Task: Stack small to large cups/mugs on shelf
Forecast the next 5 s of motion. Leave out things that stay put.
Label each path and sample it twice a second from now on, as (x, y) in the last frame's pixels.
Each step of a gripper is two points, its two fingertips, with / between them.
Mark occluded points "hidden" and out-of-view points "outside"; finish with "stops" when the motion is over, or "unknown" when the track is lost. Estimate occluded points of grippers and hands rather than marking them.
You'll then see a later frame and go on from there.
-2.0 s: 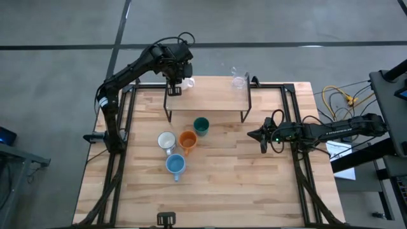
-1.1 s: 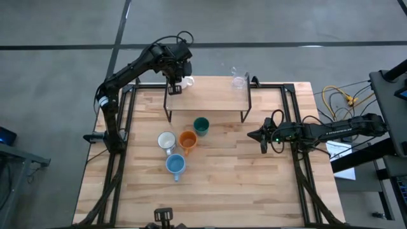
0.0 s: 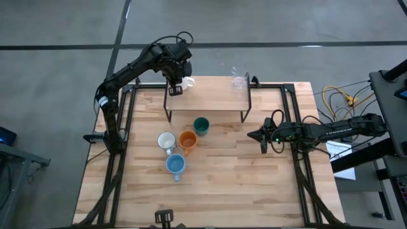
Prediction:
robot's left gripper: (180, 80)/(180, 80) (181, 81)/(181, 81) (181, 81)/(181, 82) (180, 81)/(181, 84) (179, 81)/(180, 84) (178, 79)/(179, 82) (178, 78)/(178, 82) (178, 90)/(178, 92) (177, 125)/(177, 125) (169, 145)/(169, 145) (171, 153)/(171, 153)

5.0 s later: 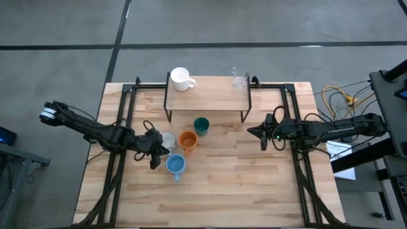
blue mug: (176, 165) (176, 165) (176, 165) (176, 165) (176, 165) (176, 165) (177, 165) (185, 165) (192, 165) (201, 164) (204, 162)
small grey-white mug: (167, 142) (167, 142) (167, 142) (167, 142) (167, 142) (167, 142) (168, 142) (174, 141) (180, 140) stops
orange mug: (188, 141) (188, 141) (188, 141) (188, 141) (188, 141) (188, 141) (188, 141) (193, 140) (198, 139) (201, 137) (203, 136)
dark green cup: (201, 127) (201, 127) (201, 127) (201, 127) (201, 127) (201, 127) (201, 126) (203, 125) (204, 124) (206, 121) (206, 120)
robot's left gripper: (171, 153)/(171, 153) (167, 143)/(167, 143) (160, 139)/(160, 139) (152, 135)/(152, 135) (152, 137)/(152, 137) (158, 150)/(158, 150) (163, 165)/(163, 165) (173, 169)/(173, 169) (185, 172)/(185, 172) (196, 173)/(196, 173) (198, 169)/(198, 169)
robot's right gripper: (247, 130)/(247, 130) (247, 129)/(247, 129) (248, 130)/(248, 130) (241, 129)/(241, 129) (224, 132)/(224, 132) (215, 133)/(215, 133) (218, 126)/(218, 126) stops

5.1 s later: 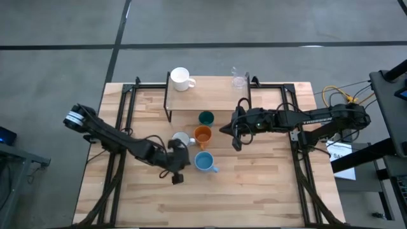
robot's left gripper: (193, 165)/(193, 165) (168, 148)/(168, 148) (163, 162)/(163, 162) (167, 139)/(167, 139) (151, 128)/(151, 128) (144, 132)/(144, 132) (148, 136)/(148, 136) (151, 138)/(151, 138) stops
robot's right gripper: (220, 130)/(220, 130) (221, 133)/(221, 133) (221, 134)/(221, 134) (221, 134)/(221, 134) (221, 134)/(221, 134) (221, 134)/(221, 134) (221, 133)/(221, 133) (220, 146)/(220, 145) (210, 158)/(210, 155) (220, 167)/(219, 165) (218, 169)/(218, 165)

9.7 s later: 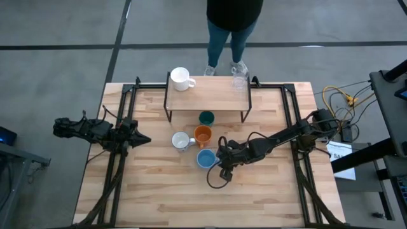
blue mug: (207, 160) (207, 158) (208, 158) (209, 158) (210, 157) (210, 157) (211, 157) (208, 154) (206, 151) (206, 141) (209, 126)
robot's right gripper: (218, 165)/(219, 162) (218, 163)/(218, 160) (218, 162)/(219, 160) (219, 161)/(220, 159) (220, 161)/(221, 159) (221, 161)/(221, 159) (221, 161)/(222, 159) (222, 160)/(223, 158) (218, 158)/(218, 157) (214, 151)/(215, 150) (215, 136)/(216, 135)

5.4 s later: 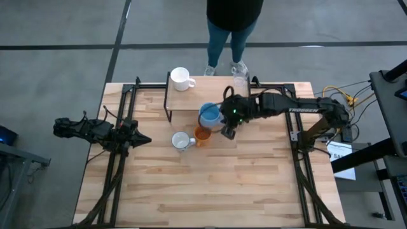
blue mug: (211, 114) (216, 94) (218, 85) (220, 79) (221, 81) (221, 80) stops
robot's right gripper: (221, 120)/(222, 119) (226, 102)/(226, 101) (226, 92)/(227, 91) (229, 88)/(229, 87) (229, 89)/(230, 89) (230, 88)/(231, 87) stops

